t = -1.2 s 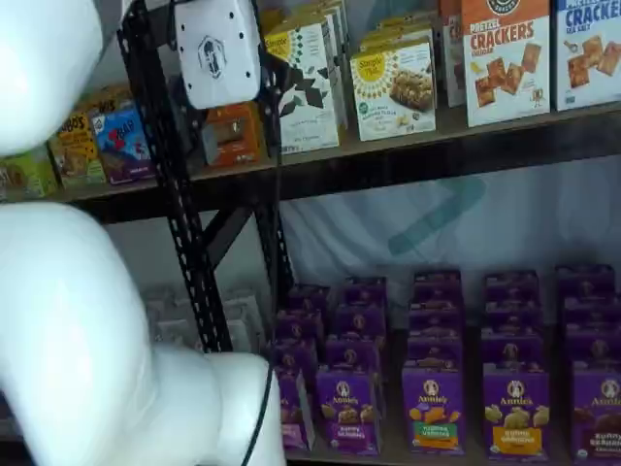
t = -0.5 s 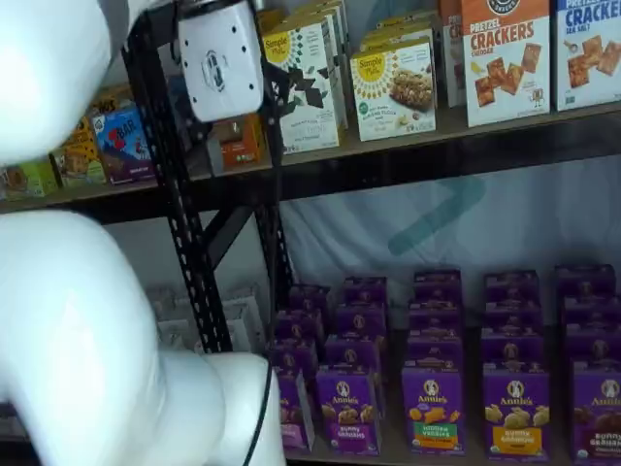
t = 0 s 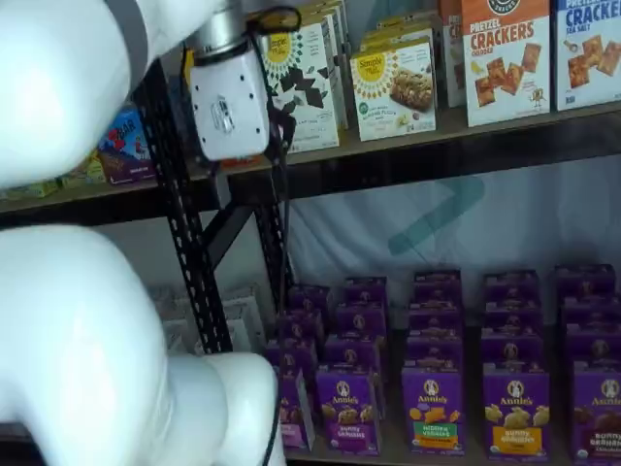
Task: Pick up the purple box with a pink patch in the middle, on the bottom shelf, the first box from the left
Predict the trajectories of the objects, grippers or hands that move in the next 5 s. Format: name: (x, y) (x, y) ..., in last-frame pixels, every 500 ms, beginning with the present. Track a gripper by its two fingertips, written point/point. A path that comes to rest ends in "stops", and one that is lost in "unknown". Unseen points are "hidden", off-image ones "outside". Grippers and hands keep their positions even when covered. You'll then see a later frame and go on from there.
gripper: (226, 202)/(279, 196) (230, 246)/(280, 245) (234, 283)/(281, 283) (251, 315)/(295, 315) (262, 339)/(305, 340) (269, 363)/(311, 365) (272, 380)/(312, 382) (275, 388)/(315, 391) (277, 388)/(314, 390) (279, 379)/(314, 380) (276, 369)/(310, 371)

